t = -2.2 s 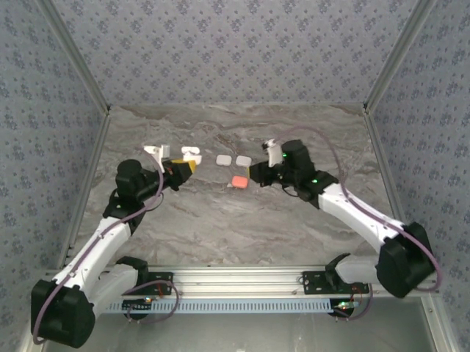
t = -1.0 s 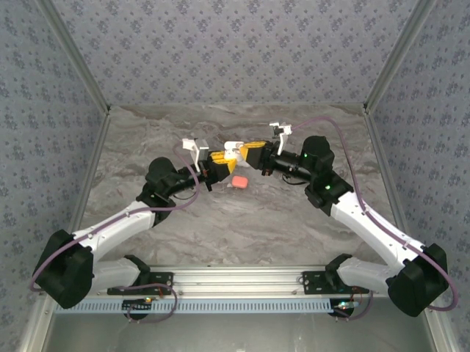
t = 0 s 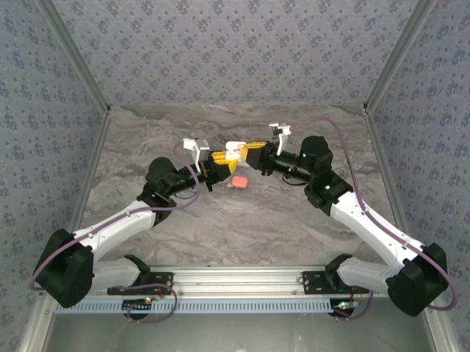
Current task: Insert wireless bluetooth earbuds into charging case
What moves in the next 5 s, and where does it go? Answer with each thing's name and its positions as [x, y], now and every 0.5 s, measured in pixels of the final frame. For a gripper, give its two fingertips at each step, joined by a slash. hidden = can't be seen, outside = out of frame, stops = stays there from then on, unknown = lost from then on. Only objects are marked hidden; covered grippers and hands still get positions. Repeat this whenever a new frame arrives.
robot's right gripper: [242, 149]/[244, 146] [241, 150]/[246, 146] [245, 150]/[255, 143] [258, 139]/[278, 131] [241, 148]/[263, 141] [238, 145]/[261, 140] [240, 145]/[262, 140] [241, 147]/[264, 143] [243, 147]/[266, 142] [245, 146]/[269, 142] [248, 145]/[272, 141]

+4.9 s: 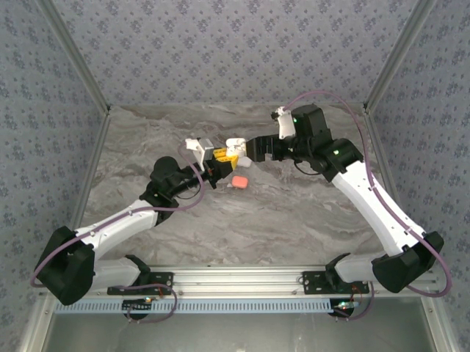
white charging case: [236, 148] [236, 148] [236, 148] [235, 148] [235, 148] [235, 147] [236, 148] [236, 148] [237, 152] [224, 172] [220, 177]
robot's left gripper: [234, 150]/[236, 153] [234, 150]/[236, 153] [234, 150]/[236, 153] [234, 150]/[236, 153] [234, 149]/[236, 152] [234, 149]/[236, 151] [235, 150]/[237, 153] [234, 149]/[237, 152] [235, 150]/[238, 153] [226, 168]/[229, 169] [219, 176]/[222, 175]
robot's right gripper: [247, 146]/[271, 142] [246, 143]/[268, 138] [240, 146]/[262, 142] [242, 147]/[264, 143] [244, 148]/[267, 144] [248, 146]/[269, 142] [239, 148]/[250, 143] [233, 150]/[242, 141] [243, 148]/[260, 137] [277, 157]/[302, 156] [276, 158]/[300, 157]

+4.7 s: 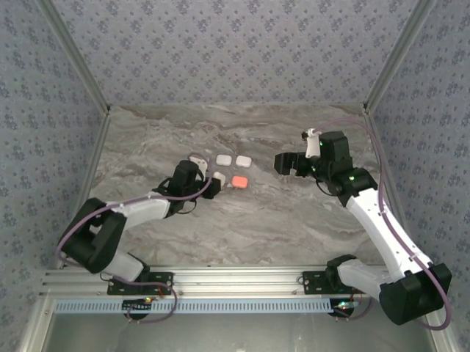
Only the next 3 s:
robot's left gripper: [217, 179]/[220, 180] [221, 177]/[224, 176] [216, 179]/[226, 178] [196, 168]/[215, 165] [140, 165]/[167, 160] [131, 169]/[159, 165] [130, 171]/[156, 169]
robot's right gripper: [277, 158]/[301, 156] [276, 159]/[300, 157] [277, 160]/[301, 159] [299, 158]/[325, 159] [336, 174]/[361, 183] [317, 171]/[341, 174] [311, 167]/[336, 167]

